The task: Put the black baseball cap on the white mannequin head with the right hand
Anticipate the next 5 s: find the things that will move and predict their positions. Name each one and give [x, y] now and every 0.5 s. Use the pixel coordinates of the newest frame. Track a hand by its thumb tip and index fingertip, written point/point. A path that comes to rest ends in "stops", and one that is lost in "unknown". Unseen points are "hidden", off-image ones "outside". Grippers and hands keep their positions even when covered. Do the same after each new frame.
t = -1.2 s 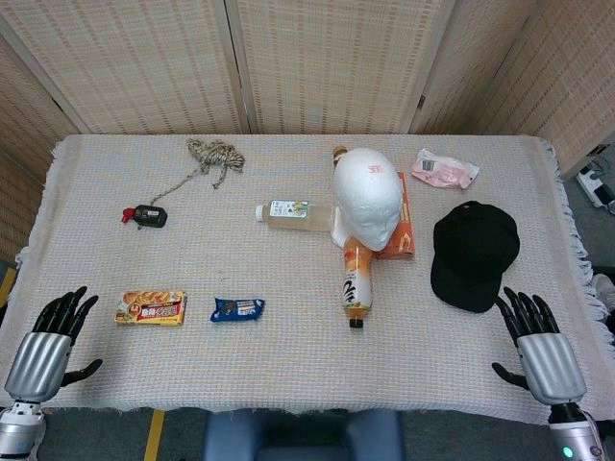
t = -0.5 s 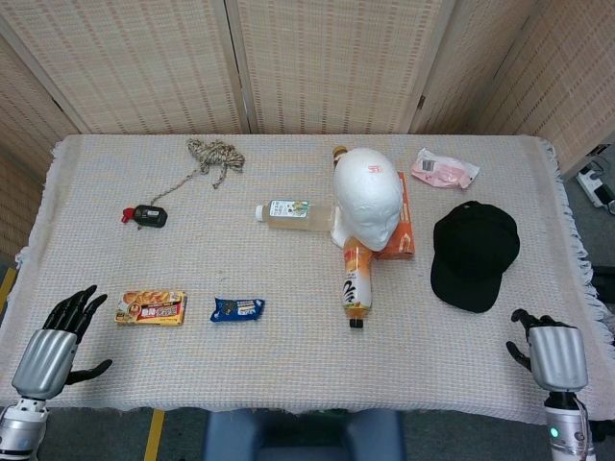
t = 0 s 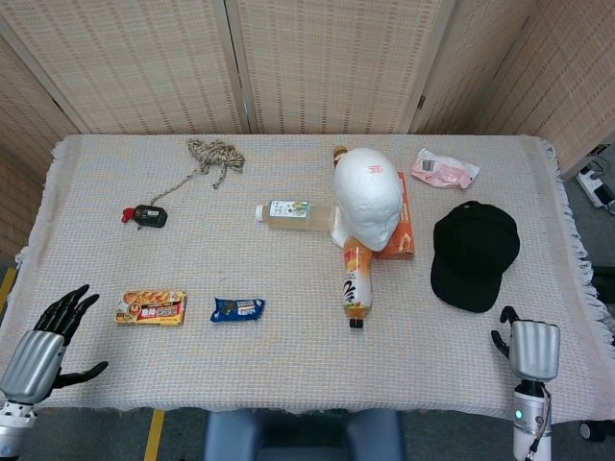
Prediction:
black baseball cap: [474, 255] [474, 255] [474, 255] [474, 251] [475, 243] [484, 231] [500, 196] [449, 155] [385, 158] [377, 191] [373, 192]
left hand: [107, 363]/[98, 295] [101, 361]/[90, 293] [97, 358]/[84, 290] [95, 356]/[81, 288] [94, 354]/[79, 287] [93, 354]/[77, 287] [94, 354]/[79, 287] [97, 354]/[82, 288] stops
right hand: [493, 332]/[502, 320] [478, 323]/[488, 304] [464, 312]/[475, 294] [465, 301]/[475, 283] [472, 289]/[480, 272] [483, 273]/[491, 257] [504, 230]/[508, 212] [442, 187]/[450, 168] [382, 199]/[387, 181] [382, 245]/[382, 221] [397, 263]/[389, 211]

